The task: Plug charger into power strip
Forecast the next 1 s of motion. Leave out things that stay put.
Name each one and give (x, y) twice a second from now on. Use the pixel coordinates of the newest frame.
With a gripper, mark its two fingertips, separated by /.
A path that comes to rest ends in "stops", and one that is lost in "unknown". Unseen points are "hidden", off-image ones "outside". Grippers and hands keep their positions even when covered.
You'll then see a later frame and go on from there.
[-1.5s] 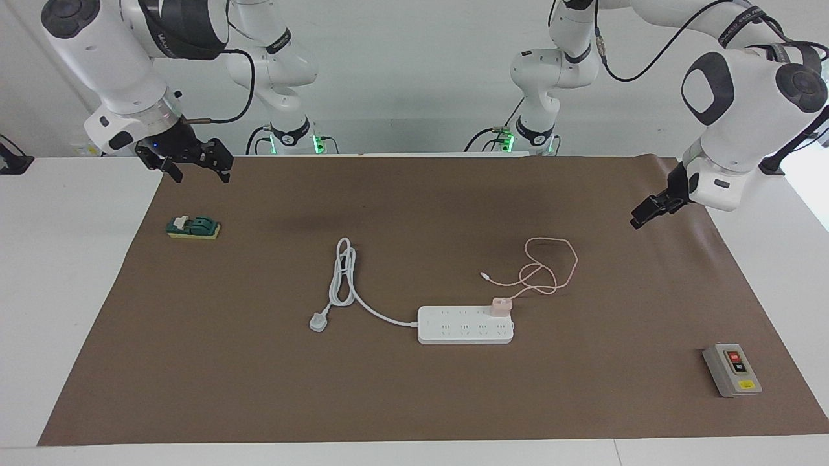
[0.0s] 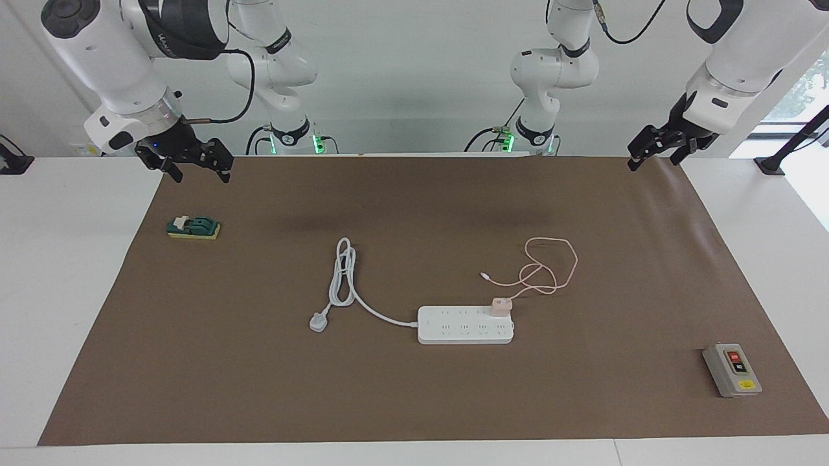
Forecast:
robot's left gripper: (634, 166)/(673, 160) (620, 179)/(659, 175) (610, 176)/(651, 174)

